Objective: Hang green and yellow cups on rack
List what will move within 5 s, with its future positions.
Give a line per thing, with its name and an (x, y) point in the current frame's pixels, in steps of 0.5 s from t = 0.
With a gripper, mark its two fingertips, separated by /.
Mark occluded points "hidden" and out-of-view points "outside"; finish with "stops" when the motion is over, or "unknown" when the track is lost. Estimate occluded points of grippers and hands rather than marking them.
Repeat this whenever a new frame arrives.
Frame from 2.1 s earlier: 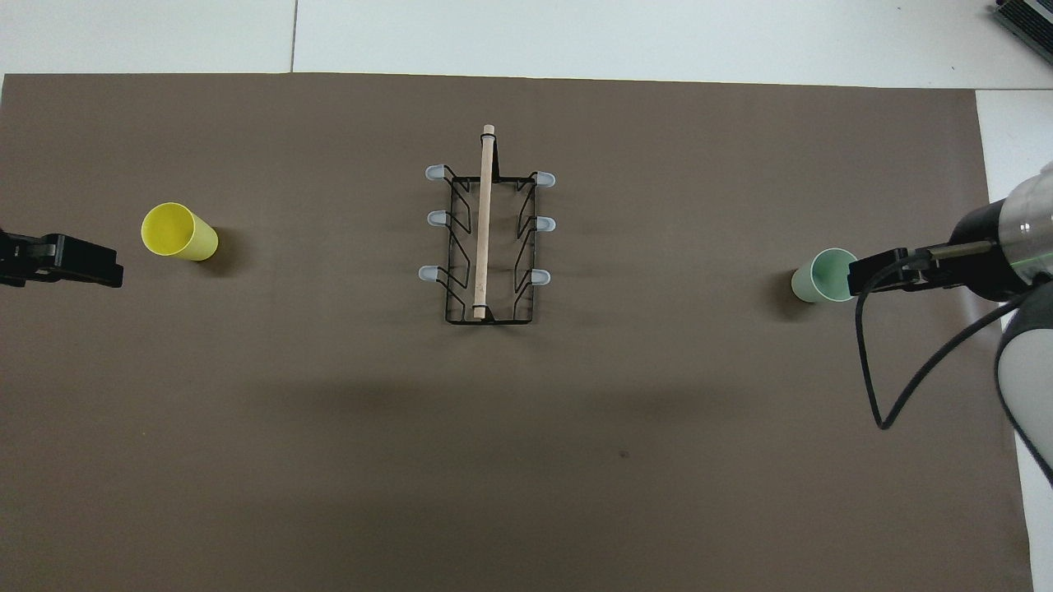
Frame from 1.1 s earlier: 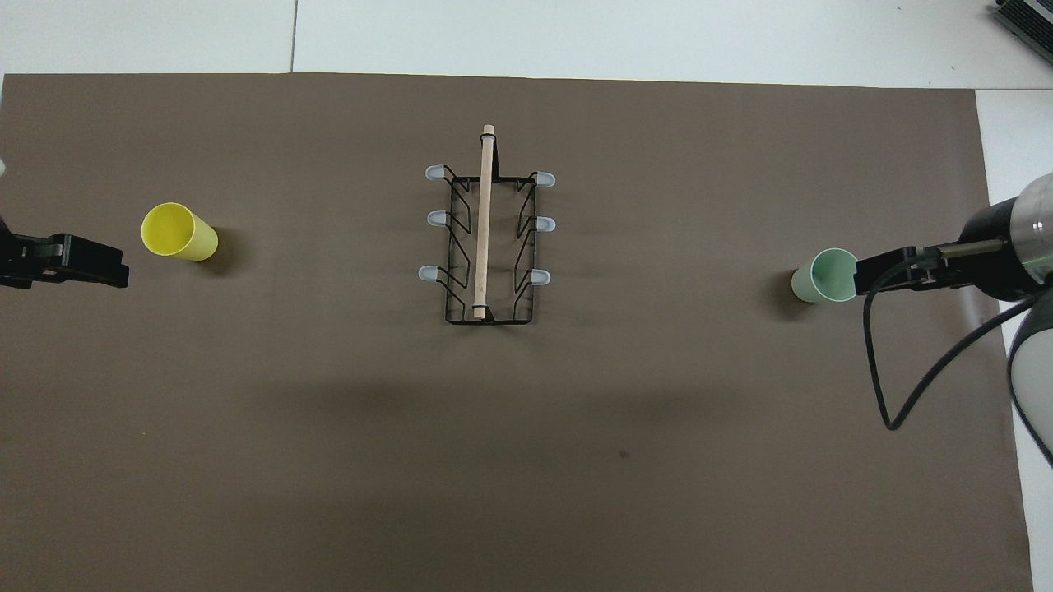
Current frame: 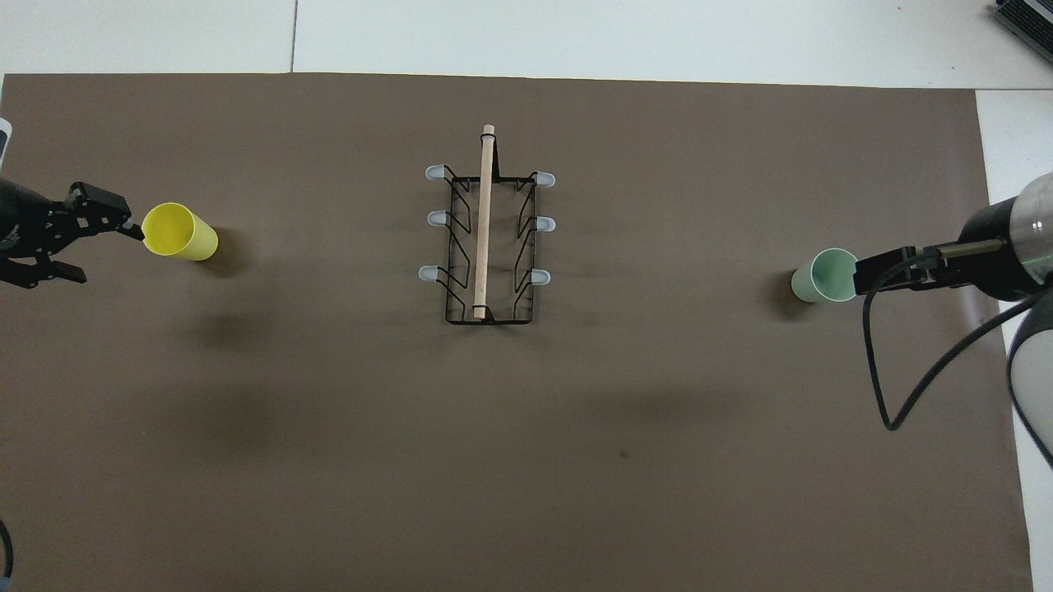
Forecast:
yellow cup: (178, 232) (178, 232) (178, 232) (178, 232) (183, 230) (184, 230) (184, 230) (173, 215) (183, 195) (209, 181) (260, 190)
robot's left gripper: (135, 233)/(80, 273) (136, 212)/(114, 269) (120, 191)/(122, 250) (133, 195)/(143, 247) (164, 207)/(174, 256) (181, 211)/(193, 263) (191, 213)/(207, 264) (190, 207)/(203, 244) (178, 163)/(191, 207) (215, 150)/(211, 199) (256, 150)/(239, 197)
robot's right gripper: (950, 277)/(863, 283) (951, 276)/(863, 283) (986, 260)/(903, 299) (978, 251)/(921, 321) (934, 230)/(933, 310) (822, 242)/(836, 308) (769, 254)/(784, 313) (790, 253)/(802, 310) (798, 261)/(812, 315) (809, 251)/(828, 303) (817, 248)/(837, 297)

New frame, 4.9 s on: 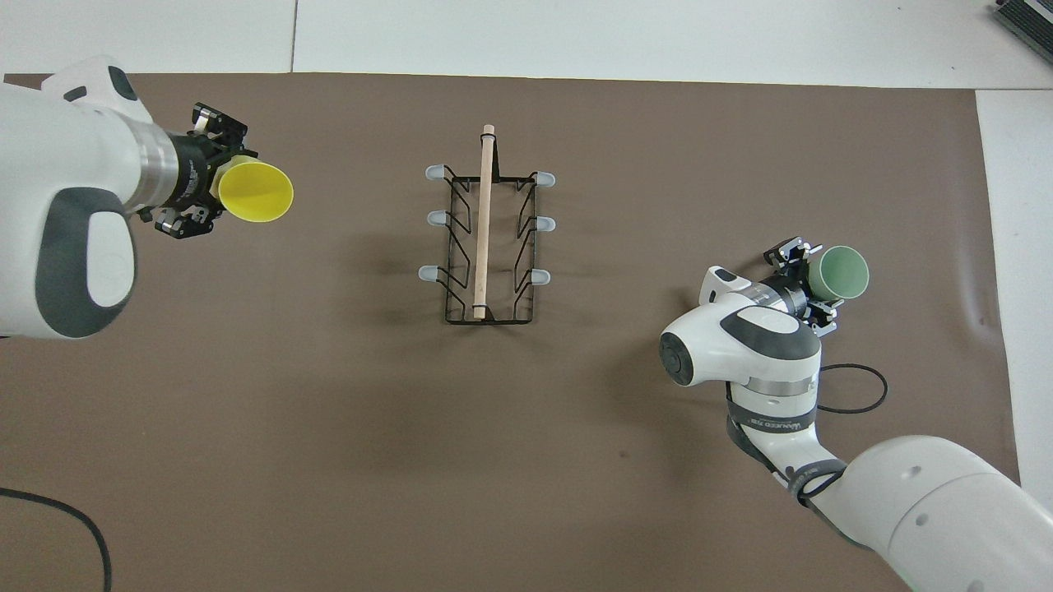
yellow cup: (253, 191) (314, 188) (344, 203) (363, 236) (397, 255) (423, 270) (437, 278) stops
green cup: (836, 273) (839, 273) (840, 276) (828, 270) (745, 263) (719, 244) (708, 237) (693, 245) (651, 256) (572, 257) (557, 254)
robot's left gripper: (249, 152)/(233, 199) (300, 144)/(274, 187) (348, 180)/(318, 220) (378, 210)/(346, 245) (410, 227)/(376, 260) (433, 240)/(391, 276) (439, 234)/(386, 279) (356, 184)/(294, 228) (260, 165)/(189, 197) (144, 169)/(63, 184) (96, 210)/(6, 210)
robot's right gripper: (817, 248)/(837, 297) (824, 253)/(838, 288) (826, 254)/(832, 292) (812, 251)/(806, 293) (743, 239)/(727, 280) (701, 227)/(688, 271) (681, 216)/(669, 262) (684, 218)/(670, 266) (613, 230)/(593, 275) (559, 219)/(535, 262) (533, 223)/(509, 263)

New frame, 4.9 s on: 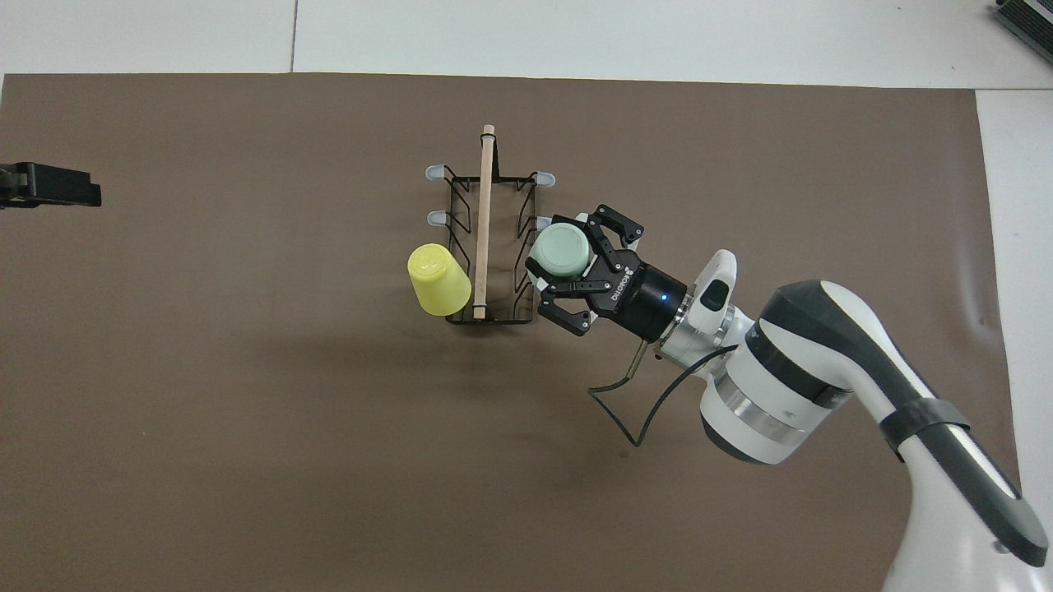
green cup: (559, 252) (548, 263) (537, 274) (529, 283) stops
robot's left gripper: (89, 196)/outside (98, 258)/(7, 252) (96, 257)/(3, 252) (87, 262)/outside (105, 266)/(11, 257) stops
robot's right gripper: (545, 219)/(520, 260) (516, 235)/(493, 271) (521, 251)/(499, 286) (519, 252)/(494, 287) (530, 248)/(495, 298) (543, 251)/(507, 302) (568, 242)/(531, 297) (652, 199)/(622, 266) (729, 180)/(707, 256) (773, 218)/(758, 295) (823, 250)/(785, 312)

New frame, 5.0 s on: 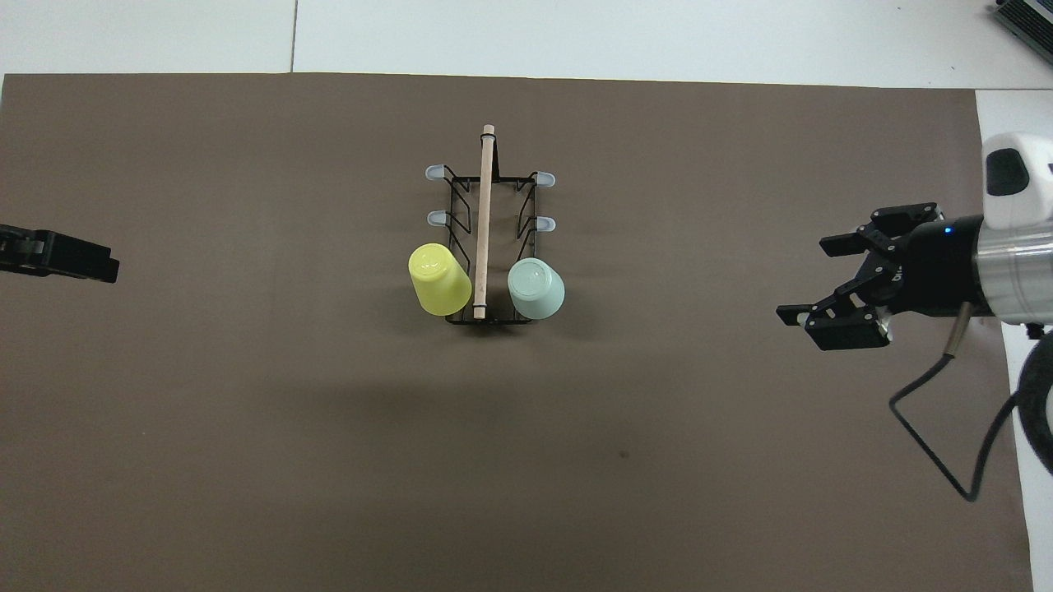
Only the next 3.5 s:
robot's right gripper: (824, 251)/(784, 312) (834, 319)/(765, 340) (892, 323)/(821, 329) (970, 312)/(883, 316) (962, 286)/(872, 276) (925, 268)/(839, 258) (927, 266)/(840, 257) (940, 281)/(852, 271)

